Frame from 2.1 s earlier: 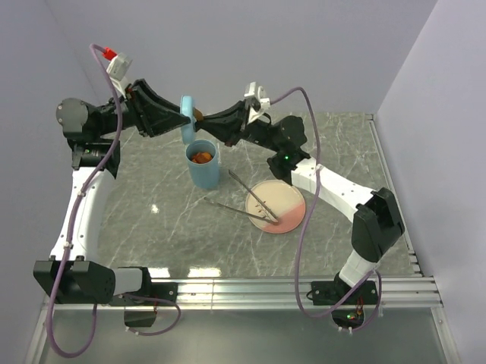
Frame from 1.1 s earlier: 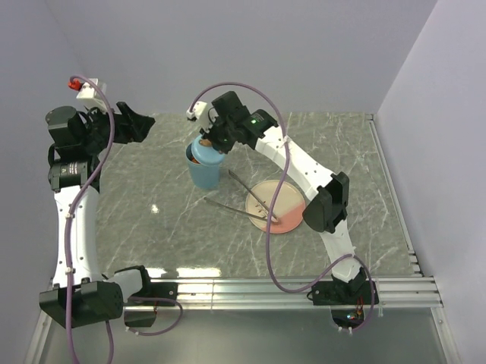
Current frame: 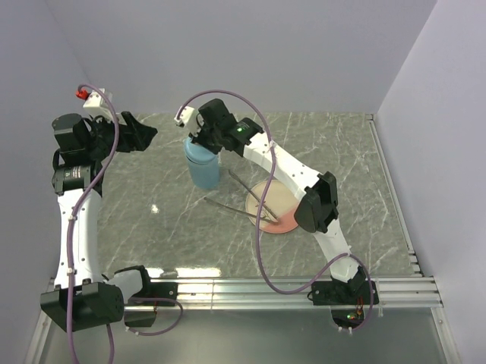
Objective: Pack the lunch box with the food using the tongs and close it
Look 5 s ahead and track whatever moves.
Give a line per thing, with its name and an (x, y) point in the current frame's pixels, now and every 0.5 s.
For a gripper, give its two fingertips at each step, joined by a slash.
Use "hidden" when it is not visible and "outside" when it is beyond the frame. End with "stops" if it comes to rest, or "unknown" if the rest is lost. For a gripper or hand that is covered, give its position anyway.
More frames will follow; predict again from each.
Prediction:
robot's left gripper: (135, 128)/(155, 129) (137, 130)/(157, 131) (139, 132)/(158, 132) (142, 109)/(160, 118) (187, 122)/(191, 137) (202, 134)/(202, 147) (205, 139)/(204, 151) (207, 146)/(207, 149) (205, 140)/(205, 142) (204, 145)/(204, 147) (202, 139)/(203, 141)
robot's right gripper: (206, 145)/(206, 144) (203, 150)/(206, 144) (198, 151)/(203, 141) (210, 153)/(221, 131) (273, 143)/(287, 129) (277, 154)/(291, 141) stops

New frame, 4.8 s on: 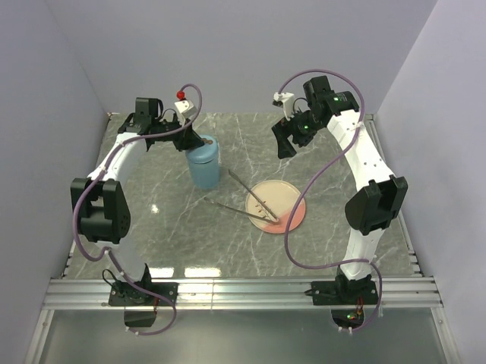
robot's left gripper: (203, 141)/(204, 143) (201, 143)/(202, 144) (201, 143)/(202, 145) (202, 144)/(203, 145) (203, 145)/(204, 147) (204, 146)/(204, 147) (204, 147)/(205, 149) (204, 147)/(205, 149) (204, 147)/(205, 149) (197, 140)/(202, 148) (191, 112)/(199, 121)

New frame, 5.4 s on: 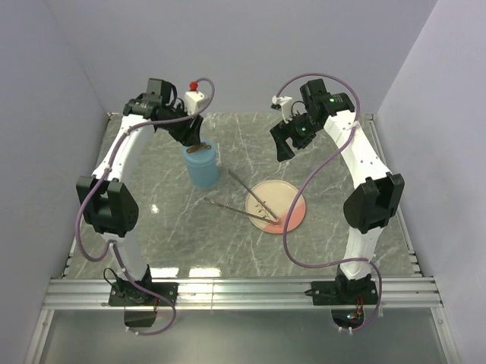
robot's left gripper: (193, 136)/(201, 144) (193, 143)/(201, 151) (193, 132)/(204, 142) (192, 145)/(202, 154) (191, 129)/(202, 138) (198, 151)/(202, 154) (199, 145)/(203, 149) (204, 152)/(207, 156) (205, 145)/(209, 149) (203, 136)/(208, 140) (204, 140)/(208, 143)

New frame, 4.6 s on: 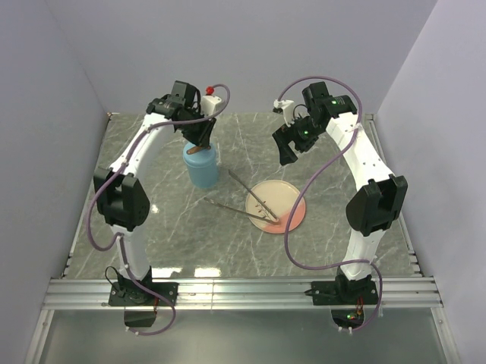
robot's left gripper: (204, 142)/(208, 146) (202, 131)/(207, 134) (198, 133)/(203, 136) (198, 137)/(202, 140) (193, 129)/(199, 133) (194, 146)/(199, 149) (194, 128)/(200, 132) (192, 153)/(198, 156) (186, 133)/(203, 142) (165, 119)/(191, 130) (153, 158)/(179, 163)
robot's right gripper: (282, 163)/(296, 150) (282, 163)/(296, 150) (282, 163)/(296, 150) (282, 163)/(296, 150) (282, 163)/(296, 150) (282, 164)/(297, 150) (283, 164)/(297, 150) (283, 165)/(297, 151) (283, 162)/(298, 148) (291, 153)/(312, 137) (298, 191)/(317, 176)

